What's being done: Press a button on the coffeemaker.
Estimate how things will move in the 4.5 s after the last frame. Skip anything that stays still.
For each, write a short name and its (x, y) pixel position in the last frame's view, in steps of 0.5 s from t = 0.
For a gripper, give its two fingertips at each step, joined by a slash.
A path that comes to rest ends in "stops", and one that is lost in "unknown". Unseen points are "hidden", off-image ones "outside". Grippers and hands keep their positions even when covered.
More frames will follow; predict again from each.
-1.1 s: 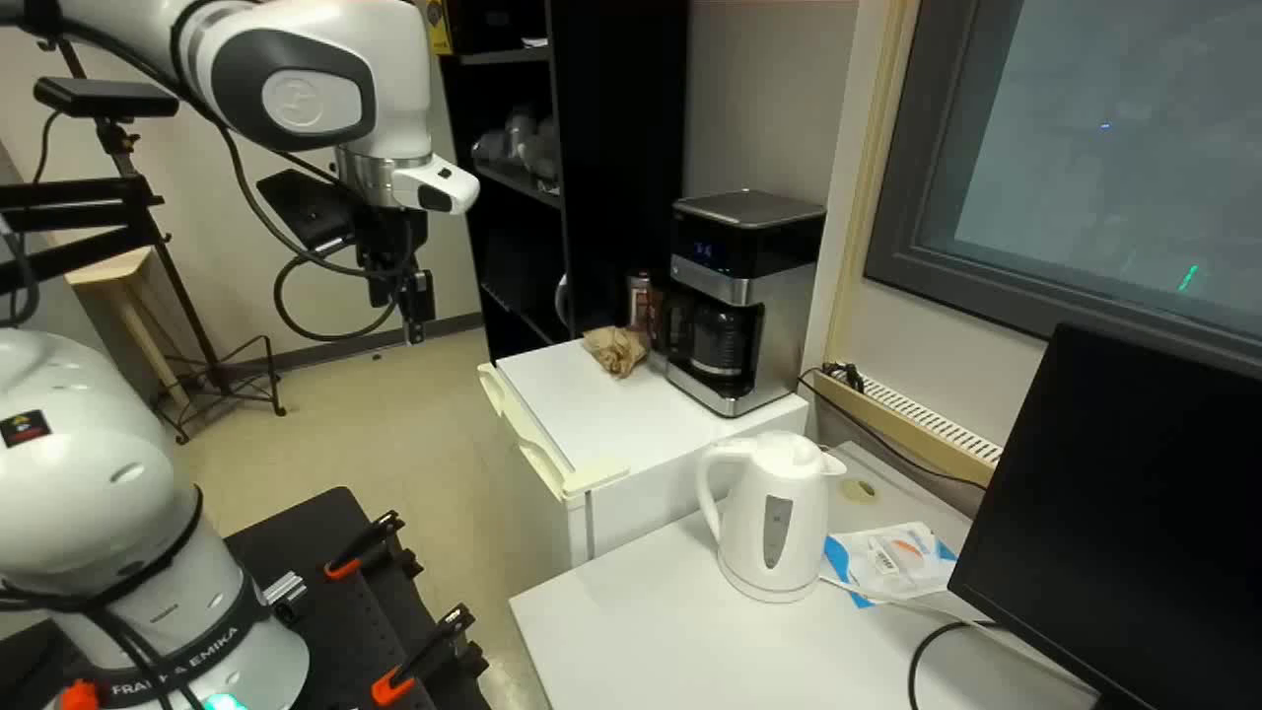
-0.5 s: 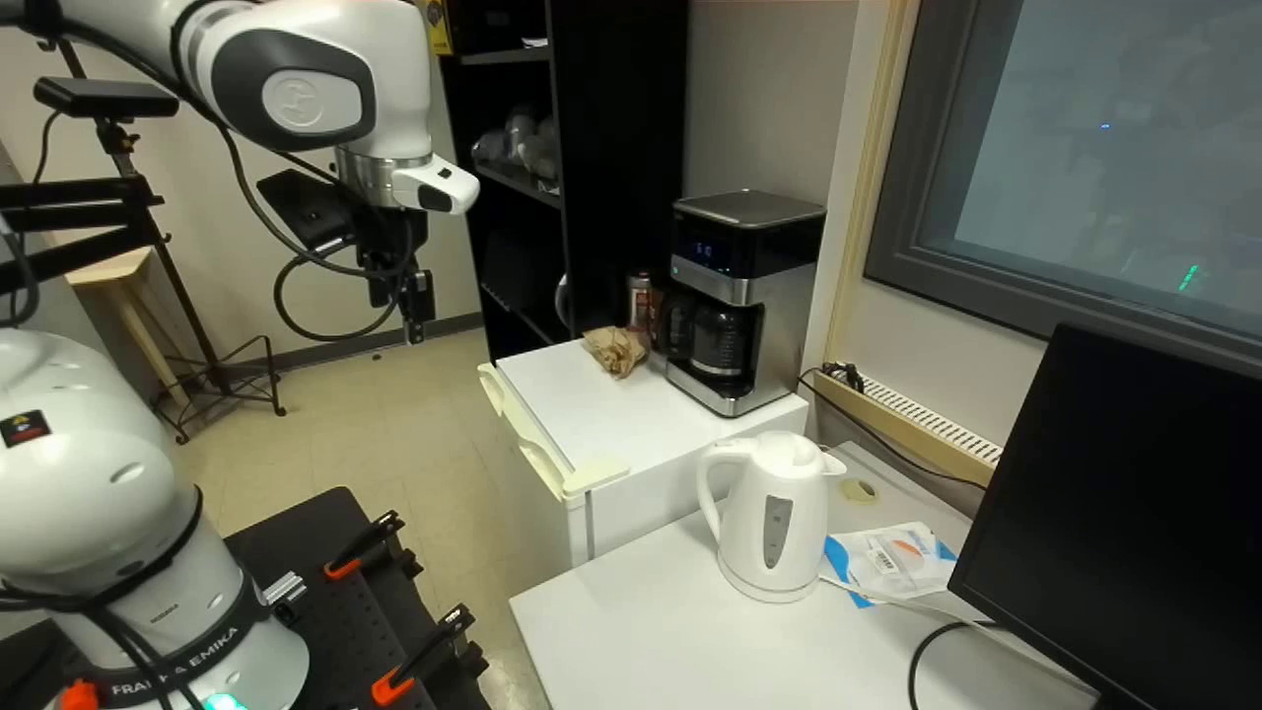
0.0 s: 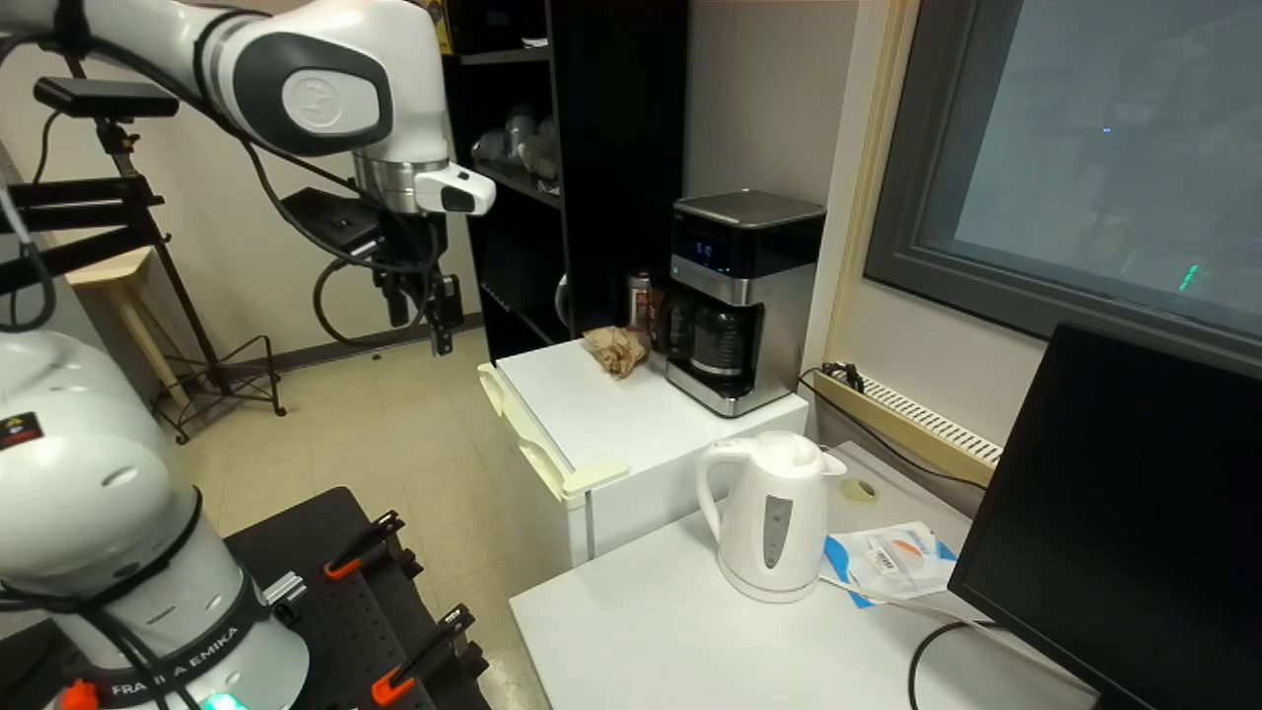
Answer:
gripper: (446, 355)/(407, 328) (528, 352)/(477, 346) (593, 336)/(573, 342) (650, 308)/(648, 309) (682, 292)/(682, 293) (700, 287)/(699, 288) (707, 279)/(706, 280) (707, 278)/(706, 279) (686, 287)/(686, 288) (659, 284)/(658, 285)

